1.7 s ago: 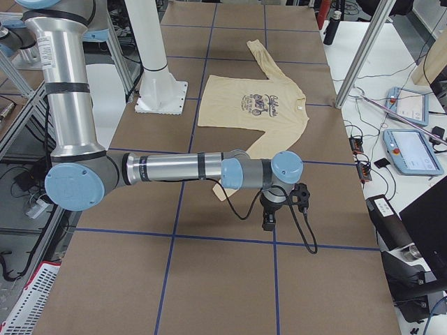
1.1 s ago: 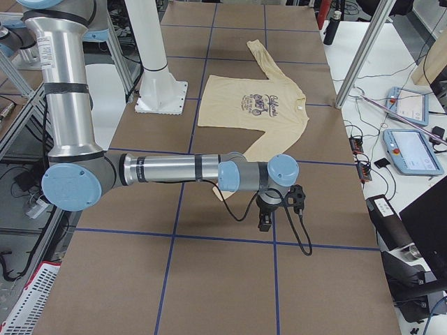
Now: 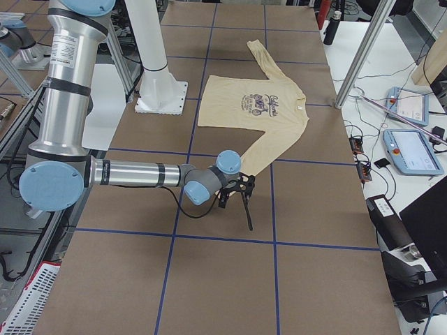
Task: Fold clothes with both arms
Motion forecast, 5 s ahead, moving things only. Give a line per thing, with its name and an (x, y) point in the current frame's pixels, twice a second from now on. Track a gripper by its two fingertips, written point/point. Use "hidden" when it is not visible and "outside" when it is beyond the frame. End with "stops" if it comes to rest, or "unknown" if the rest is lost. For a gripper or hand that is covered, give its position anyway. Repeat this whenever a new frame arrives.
robot's right gripper: (229, 185)/(224, 204) (225, 187)/(219, 203) (224, 190)/(219, 205) (223, 194)/(219, 206) (222, 197)/(222, 197) (228, 177)/(228, 177) (258, 127)/(258, 127) (281, 82)/(281, 83) (285, 63)/(285, 63) (282, 60)/(282, 60) (286, 56)/(283, 64)

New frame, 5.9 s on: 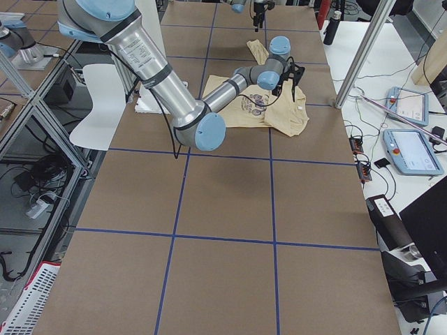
robot's left gripper: (261, 29)/(256, 33) (261, 34)/(258, 38) (261, 38)/(259, 40) (260, 40)/(257, 41) (258, 41)/(257, 42) (256, 42)/(256, 42) (268, 42)/(268, 42) (277, 59)/(277, 59) (282, 80)/(282, 80) (278, 98)/(278, 98) (272, 108)/(272, 108)
robot's right gripper: (286, 81)/(278, 95) (285, 94)/(277, 108) (284, 96)/(276, 110) (284, 96)/(276, 111) (284, 97)/(276, 111) (286, 99)/(277, 114) (288, 125)/(281, 141) (283, 156)/(278, 174) (282, 167)/(277, 185) stops

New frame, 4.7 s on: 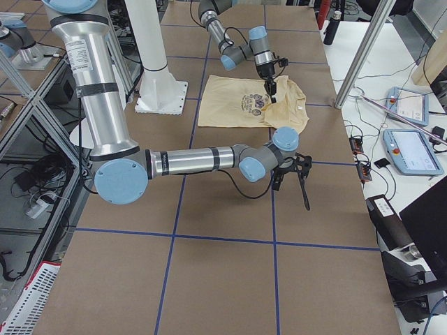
robot's left gripper: (275, 104)/(275, 104) (271, 109)/(272, 109) (270, 96)/(277, 96) (268, 75)/(271, 75) (268, 72)/(270, 71) stops
robot's right gripper: (282, 168)/(277, 187) (281, 160)/(275, 178) (259, 126)/(249, 140) (227, 112)/(217, 124) (209, 113)/(197, 122) (206, 118)/(194, 126) (205, 120)/(193, 127) (204, 121)/(193, 128) (203, 121)/(193, 128) (202, 123)/(194, 128) (198, 125)/(198, 125)

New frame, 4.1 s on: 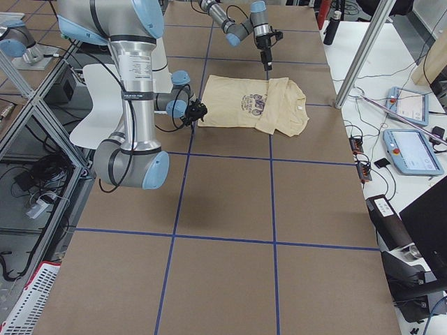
yellow long-sleeve shirt: (253, 105) (253, 105) (253, 105) (252, 105) (252, 105) (252, 105) (252, 105) (252, 105) (248, 104) (244, 103) (244, 102)
robot's left gripper: (268, 72)/(270, 71) (268, 72)/(270, 71) (267, 72)/(270, 71) (253, 71)/(255, 72) (227, 69)/(229, 73) (211, 75)/(214, 79) (209, 77)/(211, 80) (209, 77)/(211, 80) (210, 78)/(210, 78) (202, 73)/(202, 73) (189, 69)/(189, 69)
robot's right gripper: (202, 122)/(193, 128) (201, 124)/(195, 127) (198, 124)/(198, 124) (196, 122)/(196, 122) (195, 123)/(195, 123) (194, 123)/(194, 123) (194, 123)/(194, 123) (194, 123)/(194, 123) (195, 123)/(195, 123) (192, 121)/(192, 121) (185, 118)/(185, 118)

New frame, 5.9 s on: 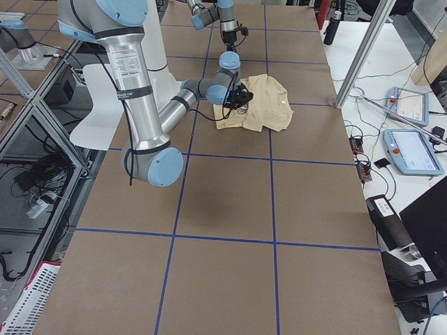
yellow long-sleeve shirt: (251, 100) (260, 100) (263, 101) stops
robot's left gripper: (235, 67)/(235, 67) (258, 59)/(258, 59) (269, 65)/(269, 65) (277, 71)/(277, 71) (278, 72)/(279, 72) (279, 70)/(281, 71) (277, 64)/(279, 65) (276, 63)/(277, 64) stops
robot's right gripper: (237, 109)/(237, 109) (272, 108)/(272, 108) (289, 114)/(289, 114) (290, 125)/(290, 125) (291, 125)/(290, 125) (299, 111)/(291, 119) (273, 111)/(260, 122) (248, 119)/(236, 128) (243, 121)/(232, 128) (241, 123)/(239, 125) (240, 119)/(240, 119)

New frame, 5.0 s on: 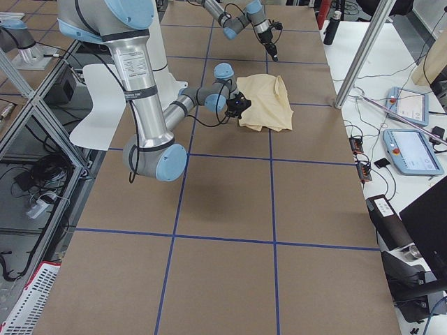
yellow long-sleeve shirt: (264, 103) (264, 103) (264, 103) (262, 104) (259, 106) (255, 107) (245, 111) (233, 115) (224, 117) stops
robot's left gripper: (275, 61)/(277, 62) (275, 61)/(276, 62) (275, 61)/(276, 62) (275, 61)/(277, 62) (275, 61)/(277, 62) (274, 60)/(276, 61) (266, 59)/(267, 59) (248, 69)/(250, 70) (233, 82)/(235, 83) (226, 86)/(228, 88) (226, 88)/(227, 89)
robot's right gripper: (240, 119)/(240, 119) (243, 122)/(242, 123) (247, 121)/(238, 128) (246, 120)/(239, 126) (244, 123)/(243, 123) (230, 122)/(229, 122) (188, 120)/(187, 120) (191, 110)/(182, 117) (229, 100)/(215, 111) (250, 102)/(236, 112) (254, 104)/(240, 115)

